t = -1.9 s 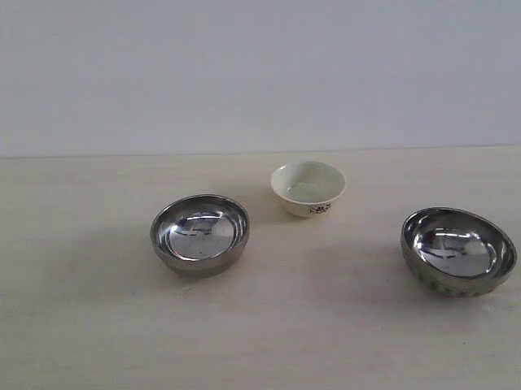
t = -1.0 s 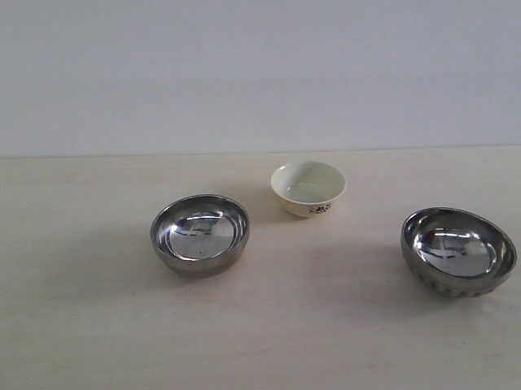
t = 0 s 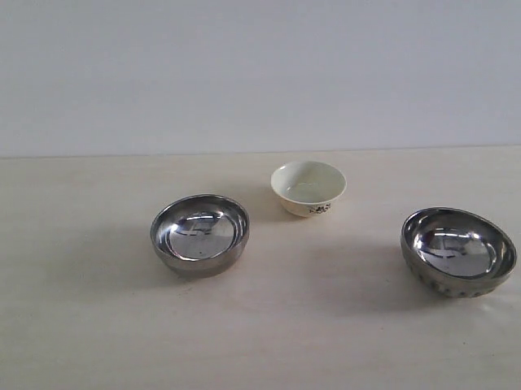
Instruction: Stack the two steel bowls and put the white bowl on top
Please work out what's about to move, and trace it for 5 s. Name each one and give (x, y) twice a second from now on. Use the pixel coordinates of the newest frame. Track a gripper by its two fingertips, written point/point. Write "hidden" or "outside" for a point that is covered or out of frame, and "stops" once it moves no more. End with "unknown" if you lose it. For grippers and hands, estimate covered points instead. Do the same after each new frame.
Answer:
smooth steel bowl: (200, 235) (200, 235) (200, 235) (200, 235) (201, 238) (210, 241) (279, 274) (321, 295) (319, 286) (316, 281) (314, 279)
robot's left gripper: outside outside/(3, 127) (88, 210)/(139, 207) (127, 229)/(175, 226) (165, 238)/(173, 237) (169, 224)/(174, 224) (247, 254)/(252, 255) (285, 265)/(291, 266) (276, 270)/(281, 271) (279, 259)/(284, 260) (277, 263)/(283, 263)

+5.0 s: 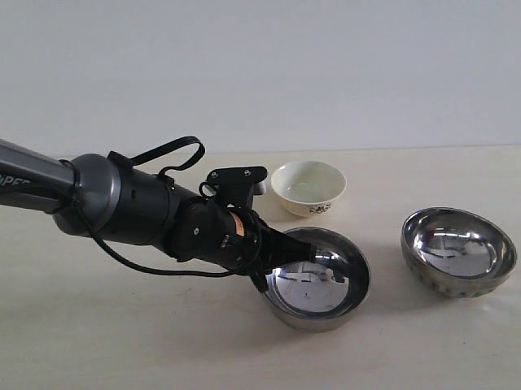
robot's left gripper: (277, 263)/(283, 263) (268, 256)/(297, 259) (326, 215)/(359, 225) (346, 192)/(349, 193) (266, 118)/(270, 119) (6, 77)/(8, 79) outside outside outside outside outside

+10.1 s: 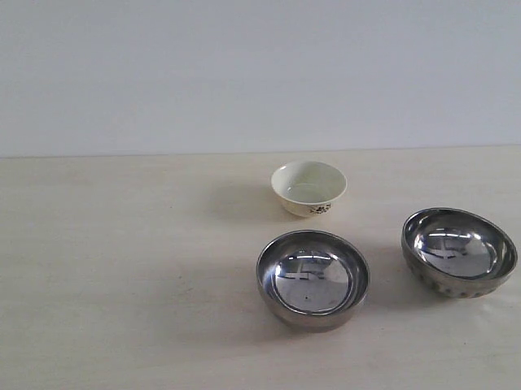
dimpled steel bowl: (458, 252) (458, 252) (458, 252) (458, 252) (458, 252) (458, 252) (458, 252) (457, 251) (453, 229) (419, 213) (332, 247)
robot's right gripper: outside outside outside outside outside (505, 216)/outside (476, 251)/outside (491, 268)/(501, 269) (499, 242)/(501, 243) (447, 195)/(449, 195) (361, 239)/(363, 239)

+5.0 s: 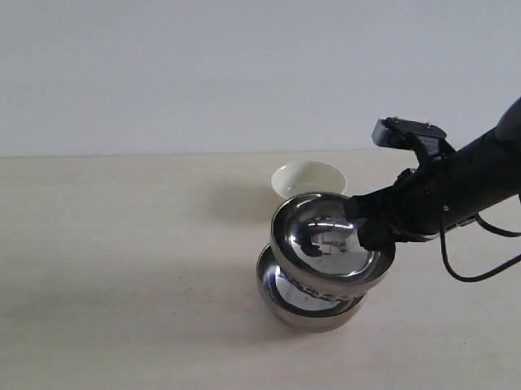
smooth steel bowl: (313, 280) (317, 282) (323, 282) stops
dimpled steel bowl: (332, 247) (333, 253) (328, 262) (326, 265) (326, 267) stops
robot's right gripper: (361, 239)/(363, 239) (362, 248)/(364, 248) (363, 246)/(364, 246) (343, 223)/(366, 224) (356, 208)/(356, 208) (367, 234)/(368, 234) (364, 238)/(364, 238) (362, 240)/(362, 240) (362, 216)/(362, 216) (334, 166)/(377, 168) (311, 174)/(348, 178)

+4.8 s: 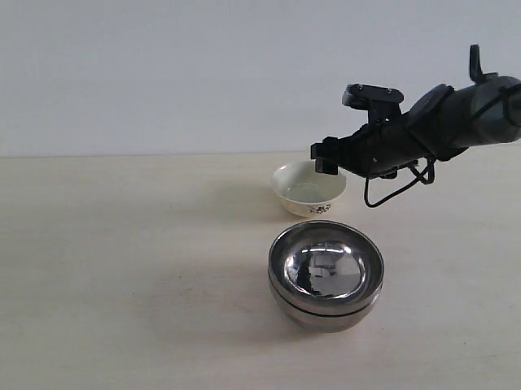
white ceramic bowl: (309, 188) (310, 188) (304, 156) (301, 137) (315, 180) (329, 223) (335, 249) (335, 255) (334, 258) (333, 260) (332, 265)
robot's right gripper: (317, 167)/(355, 171) (317, 191)/(339, 193) (310, 160)/(323, 161) (305, 93)/(320, 95) (340, 168)/(356, 168) (342, 208)/(359, 206) (334, 212)/(351, 209) (334, 216)/(351, 213) (332, 221)/(348, 218) (331, 223)/(347, 220) (323, 224)/(355, 218)

